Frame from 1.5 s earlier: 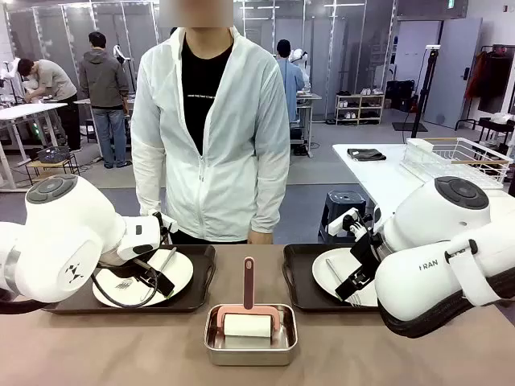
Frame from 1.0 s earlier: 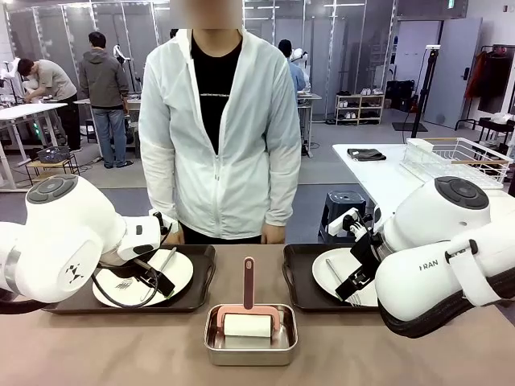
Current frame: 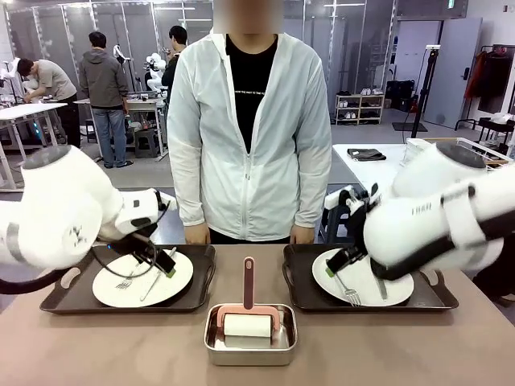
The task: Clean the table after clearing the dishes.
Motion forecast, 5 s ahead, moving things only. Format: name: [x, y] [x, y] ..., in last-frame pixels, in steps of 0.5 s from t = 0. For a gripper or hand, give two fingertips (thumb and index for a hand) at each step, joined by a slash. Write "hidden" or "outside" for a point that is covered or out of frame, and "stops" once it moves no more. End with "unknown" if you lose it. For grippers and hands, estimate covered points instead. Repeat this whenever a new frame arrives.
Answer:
dark brown tray: [366, 277] [366, 277] [366, 277] [366, 277] [366, 277] [366, 277] [366, 277] [349, 268] [335, 245] [366, 195] [379, 177]
white plate: [363, 277] [363, 277] [363, 277] [363, 277] [363, 277] [363, 277] [363, 277] [348, 265] [336, 242] [366, 191] [377, 174]
metal fork: [344, 284] [344, 284] [344, 284] [344, 284] [344, 284] [344, 284] [344, 284] [335, 275] [330, 250] [366, 195] [376, 177]
metal table knife: [377, 273] [377, 273] [377, 273] [377, 273] [377, 273] [377, 273] [377, 273] [361, 261] [343, 236] [366, 190] [378, 172]
hand on the left: [209, 240]/[204, 249] [210, 240]/[205, 249] [210, 240]/[205, 249] [211, 240]/[206, 249] [224, 240]/[219, 249] [270, 228]/[269, 238] [284, 248]/[279, 257] [274, 252]/[269, 261] [269, 243]/[266, 252] [332, 206]/[323, 213] [367, 188]/[360, 194]
hand on the right: [291, 239]/[296, 249] [291, 239]/[296, 249] [291, 239]/[296, 249] [293, 239]/[298, 248] [306, 238]/[311, 247] [374, 225]/[384, 233] [402, 248]/[414, 252] [377, 239]/[389, 240] [343, 210]/[354, 210] [342, 174]/[348, 172] [347, 160]/[352, 158]
robot's left gripper: [170, 274]/[145, 260] [147, 226]/[132, 225] [64, 189]/[67, 205] outside outside outside stops
robot's right gripper: [357, 257]/[331, 271] [368, 221]/[344, 219] [424, 200]/[419, 173] [510, 214]/outside outside outside stops

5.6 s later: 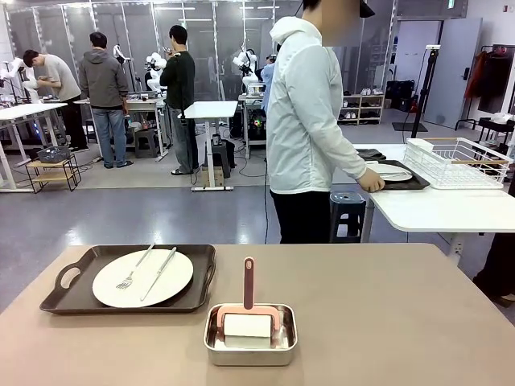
metal table knife: [385, 170] [386, 170] [386, 170] [386, 170] [386, 166] [386, 159] hidden hidden hidden hidden hidden
hand on the left: [384, 183]/[379, 189] [383, 179]/[379, 186] [390, 169]/[386, 175] [394, 169]/[390, 175] [392, 162]/[389, 168] [387, 153]/[385, 159] outside outside outside outside outside
robot's right gripper: outside outside [447, 232]/[438, 214] [378, 261]/[363, 259] [378, 266]/[363, 266] [373, 265]/[359, 267] [320, 255]/[312, 267] [290, 258]/[287, 271] [263, 267]/[261, 279] [256, 271]/[256, 283] [252, 272]/[251, 283]

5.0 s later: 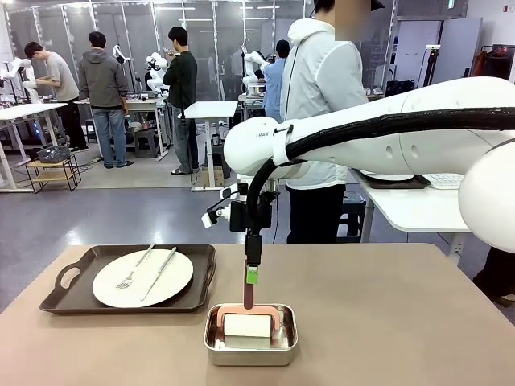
pink lint roller: [248, 312] [248, 312] [248, 312] [248, 304] [248, 294] [284, 275] [329, 253] [338, 249] [339, 252] [336, 260] [337, 269]
hand on the left: outside outside outside outside outside outside outside outside [397, 166]/[393, 172] [393, 167]/[389, 174] [388, 156]/[384, 163]
robot's right gripper: [252, 272]/[251, 283] [252, 280]/[250, 289] [251, 284]/[251, 289] [251, 284]/[250, 286] [250, 271]/[249, 274] [278, 223]/[274, 224] [350, 229]/[343, 228] [356, 233]/[349, 232] [359, 234]/[352, 232] [356, 249]/[350, 246] [356, 260]/[350, 256]

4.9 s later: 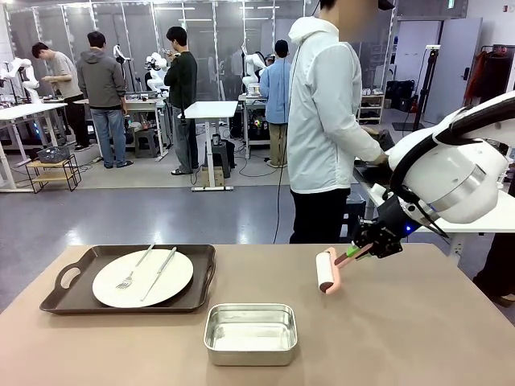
pink lint roller: [336, 266] [344, 279] [351, 281] [377, 281] [410, 281] [452, 280] [449, 273] [443, 244] [444, 250] stops
white plate: [388, 164] [386, 156] [391, 152] [398, 155] [396, 150] [425, 143] [475, 117] hidden hidden hidden hidden
dark grey cloth: [382, 141] [388, 149] [400, 146] [385, 146] [393, 146] [381, 133] hidden hidden hidden [356, 146] [369, 147]
hand on the left: [389, 158]/[384, 165] [387, 146]/[382, 155] [393, 140]/[384, 150] [389, 149]/[382, 158] [394, 142]/[386, 151] [413, 145]/[404, 153] [466, 118]/[462, 127] outside outside [445, 162]/[442, 170] [336, 197]/[326, 204]
hand on the right: [373, 135]/[379, 133] [386, 149]/[398, 150] [389, 143]/[399, 140] [378, 145]/[386, 143] [387, 144]/[398, 142] [372, 133]/[380, 130] outside outside outside outside [357, 148]/[365, 144]
robot's right gripper: [356, 257]/[350, 254] [365, 270]/[360, 266] [372, 272]/[366, 267] [399, 270]/[393, 266] [431, 267]/[424, 264] [466, 261]/[457, 260] [466, 256]/[457, 255] [458, 225]/[449, 225] [459, 231]/[450, 230] stops

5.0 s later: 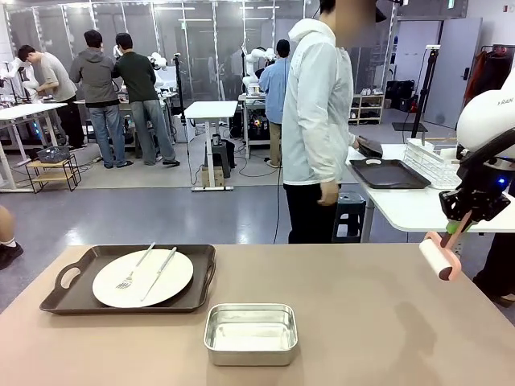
pink lint roller: [444, 250] [434, 244] [387, 235] [321, 245] [286, 267] [283, 266] [268, 282] [260, 299] [258, 306] [258, 310] [258, 310]
hand on the left: [336, 197]/[326, 204] [339, 191]/[329, 198] [347, 185]/[339, 193] [344, 183]/[336, 191] [328, 190]/[319, 197] [291, 200]/[282, 206] [230, 210]/[224, 216] [204, 209]/[201, 217] [216, 217]/[213, 224] [235, 227]/[232, 234] [220, 233]/[216, 240]
hand on the right: [357, 148]/[365, 144] [354, 154]/[362, 149] [351, 154]/[357, 150] outside outside [325, 190]/[329, 194] outside outside outside [315, 228]/[320, 234] [303, 235]/[309, 242]
robot's right gripper: [459, 230]/[450, 230] [459, 230]/[450, 230] [405, 206]/[398, 208] [329, 225]/[325, 229] [287, 242]/[285, 247] [288, 240]/[285, 245] [272, 258]/[271, 264] [262, 270]/[261, 275] [257, 283]/[256, 288] [258, 284]/[257, 288] [259, 279]/[257, 291]

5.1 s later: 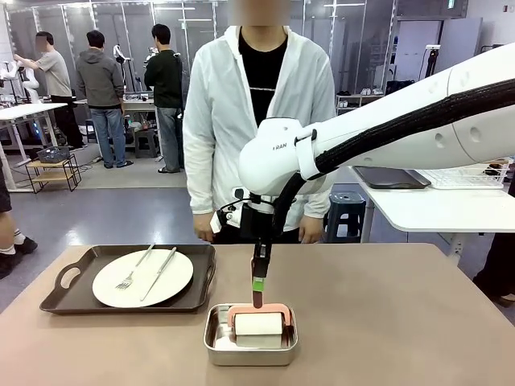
hand on the left: [215, 234]/[211, 241] [191, 237]/[185, 246] [179, 238]/[174, 247] [195, 239]/[190, 248] [198, 239]/[194, 247] [202, 238]/[197, 246] [205, 238]/[200, 246] stops
hand on the right: [300, 237]/[306, 244] [273, 239]/[278, 245] [274, 239]/[278, 246] [278, 239]/[283, 246] [282, 239]/[287, 246] [286, 238]/[291, 245] stops
bystander's hand with wristwatch: outside outside outside outside outside outside [23, 239]/[28, 245] [56, 243]/[66, 248] outside outside outside
robot's right gripper: [259, 277]/[257, 291] [258, 269]/[256, 288] [259, 267]/[256, 286] [259, 267]/[256, 287] [259, 267]/[256, 287] [263, 253]/[258, 271] [287, 217]/[274, 218] [373, 212]/[370, 196] [501, 222]/[504, 195] outside outside

